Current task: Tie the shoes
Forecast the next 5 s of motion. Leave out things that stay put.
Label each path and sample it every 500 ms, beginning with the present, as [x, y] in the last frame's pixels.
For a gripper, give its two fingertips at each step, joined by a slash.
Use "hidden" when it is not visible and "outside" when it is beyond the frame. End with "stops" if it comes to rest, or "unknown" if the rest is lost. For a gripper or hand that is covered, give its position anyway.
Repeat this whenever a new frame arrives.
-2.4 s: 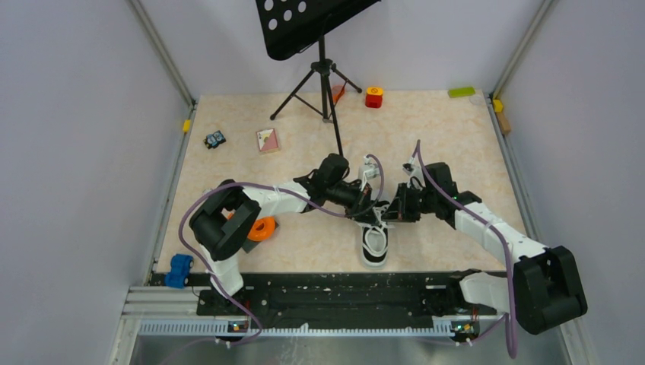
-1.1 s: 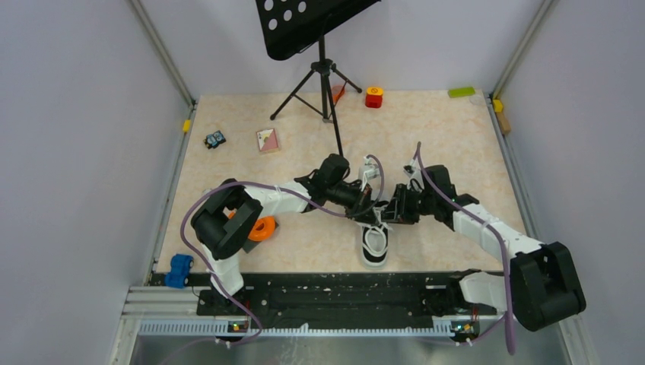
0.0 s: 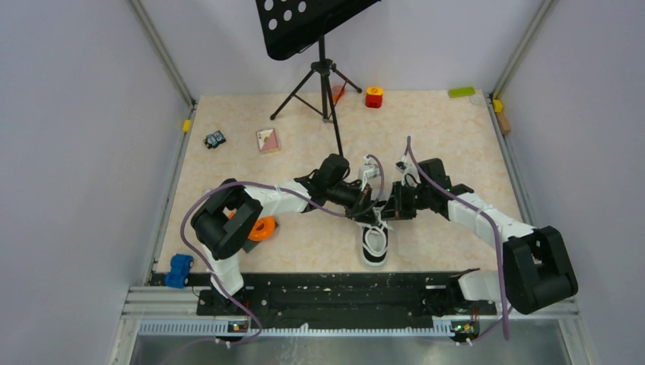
robot's right gripper: [378, 217]/[378, 217] [380, 213]/[380, 213] [378, 212]/[378, 212] [377, 209]/[381, 210] [380, 213]/[383, 214] [382, 216]/[384, 216] [381, 216]/[386, 217] [383, 214]/[383, 214] [385, 204]/[385, 204] [383, 208]/[388, 209] [378, 211]/[383, 213]

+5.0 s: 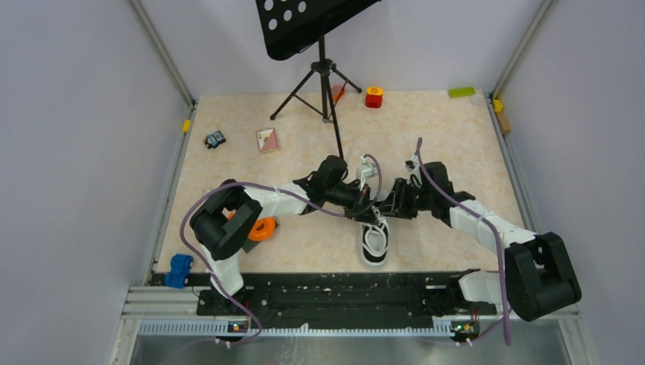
robot's left gripper: [379, 223]/[379, 223] [374, 217]/[383, 227] [368, 211]/[380, 221] [354, 199]/[372, 206] [344, 197]/[366, 199] [354, 205]/[374, 209] [364, 211]/[374, 213] [366, 209]/[366, 209] [356, 210]/[356, 210] [354, 214]/[354, 214] [349, 216]/[349, 216]
robot's right gripper: [377, 211]/[383, 213] [380, 211]/[380, 211] [380, 208]/[380, 208] [381, 208]/[381, 208] [382, 209]/[382, 209] [383, 210]/[383, 210] [383, 210]/[383, 210] [384, 211]/[384, 211] [388, 214]/[388, 214] [393, 215]/[393, 215] [393, 214]/[393, 214]

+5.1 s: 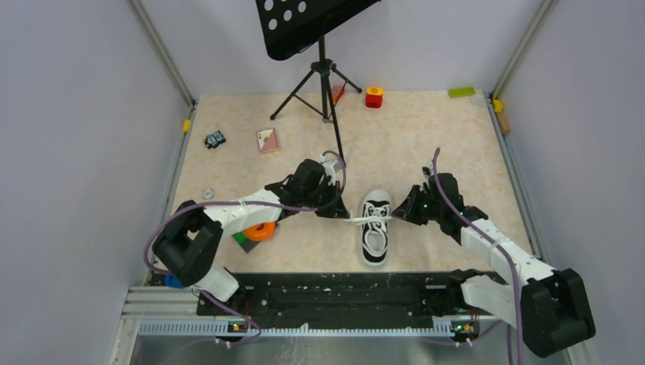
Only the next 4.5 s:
robot's right gripper: [393, 213]/[393, 213] [392, 213]/[392, 213] [392, 211]/[392, 211] [389, 211]/[392, 213] [389, 201]/[401, 205] [375, 222]/[385, 225] [375, 226]/[381, 228] [380, 226]/[380, 226] [376, 220]/[376, 220] [371, 223]/[371, 223]

